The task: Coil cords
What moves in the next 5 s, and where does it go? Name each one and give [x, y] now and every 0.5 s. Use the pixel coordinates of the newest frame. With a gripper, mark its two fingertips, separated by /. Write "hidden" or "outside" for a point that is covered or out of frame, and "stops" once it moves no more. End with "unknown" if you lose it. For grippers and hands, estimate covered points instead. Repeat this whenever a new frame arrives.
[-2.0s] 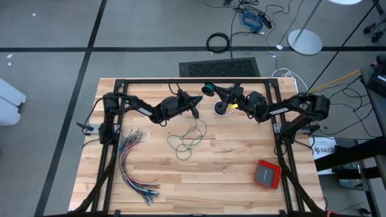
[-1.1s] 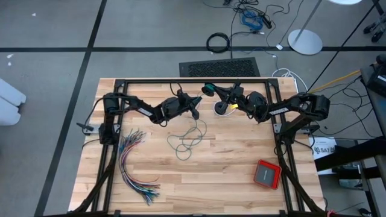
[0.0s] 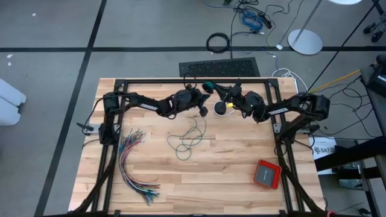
black spool with green wire: [208, 87] [201, 88] [201, 92] [202, 95] [203, 99] [203, 102] [203, 102] [202, 100] [202, 98] stops
robot's left gripper: [210, 96]/[210, 96] [211, 99]/[211, 99] [210, 105]/[210, 105] [206, 105]/[206, 105] [205, 103]/[205, 103] [200, 101]/[200, 101] [195, 101]/[195, 101] [198, 100]/[198, 100] [197, 99]/[198, 103] [195, 101]/[196, 105] [192, 104]/[193, 108]
robot's right gripper: [214, 85]/[214, 85] [206, 87]/[206, 87] [207, 91]/[207, 91] [206, 93]/[206, 93] [206, 96]/[206, 96] [206, 100]/[206, 100] [206, 101]/[206, 101] [205, 101]/[205, 101] [205, 97]/[205, 97] [208, 93]/[208, 93] [208, 93]/[208, 93]

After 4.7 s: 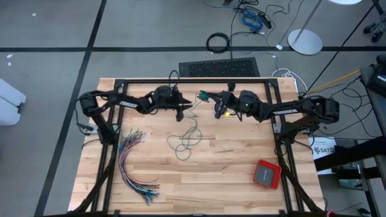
robot's left gripper: [192, 103]/[193, 106] [193, 107]/[194, 110] [192, 106]/[193, 110] [193, 106]/[194, 108] [193, 106]/[194, 106] [194, 106]/[194, 107] [197, 104]/[197, 104] [206, 98]/[206, 98] [202, 98]/[202, 98] [207, 93]/[207, 93] [211, 95]/[211, 95]

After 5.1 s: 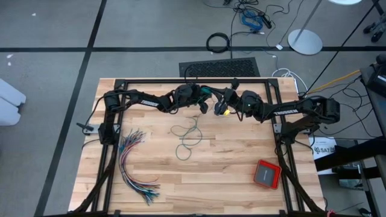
robot's left gripper: [211, 96]/[211, 96] [210, 97]/[210, 97] [210, 95]/[210, 95] [211, 95]/[211, 95] [214, 100]/[214, 100] [210, 97]/[210, 97] [203, 94]/[203, 94] [202, 93]/[202, 94] [200, 90]/[201, 94] [195, 91]/[196, 94] [188, 91]/[190, 94]
robot's right gripper: [210, 89]/[210, 89] [211, 87]/[211, 87] [211, 89]/[211, 89] [212, 88]/[212, 88] [213, 87]/[213, 87] [214, 91]/[214, 91] [213, 94]/[213, 94] [211, 97]/[211, 97] [211, 91]/[211, 91] [212, 88]/[212, 88] [213, 87]/[213, 87]

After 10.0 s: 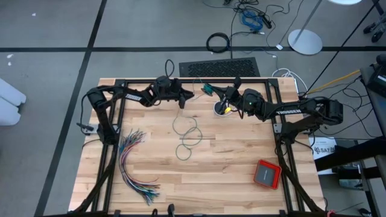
robot's left gripper: [193, 94]/[194, 96] [193, 90]/[194, 92] [195, 90]/[196, 93] [195, 92]/[196, 93] [195, 93]/[196, 94] [194, 94]/[195, 95] [192, 94]/[193, 96] [194, 91]/[194, 91] [203, 95]/[203, 95] [213, 99]/[213, 99] [213, 99]/[213, 99]

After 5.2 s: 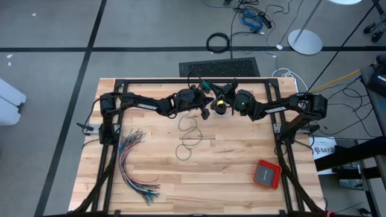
black spool with green wire: [206, 86] [206, 92] [204, 98] [203, 101] [203, 100] [204, 98] [205, 96] [205, 94] [205, 92] [203, 88] [201, 85]
robot's left gripper: [213, 99]/[213, 99] [208, 94]/[208, 94] [201, 92]/[201, 92] [198, 92]/[198, 94] [196, 93]/[197, 97] [189, 93]/[190, 98] [187, 94]/[189, 98] [180, 90]/[183, 94] [182, 93]/[182, 93] [199, 94]/[199, 94] [199, 93]/[199, 93]
robot's right gripper: [210, 84]/[210, 84] [211, 89]/[211, 89] [209, 94]/[209, 94] [206, 100]/[206, 100] [206, 99]/[206, 99] [207, 96]/[207, 96] [209, 94]/[209, 94] [210, 91]/[210, 91] [210, 90]/[210, 90] [209, 87]/[209, 87] [210, 83]/[210, 83]

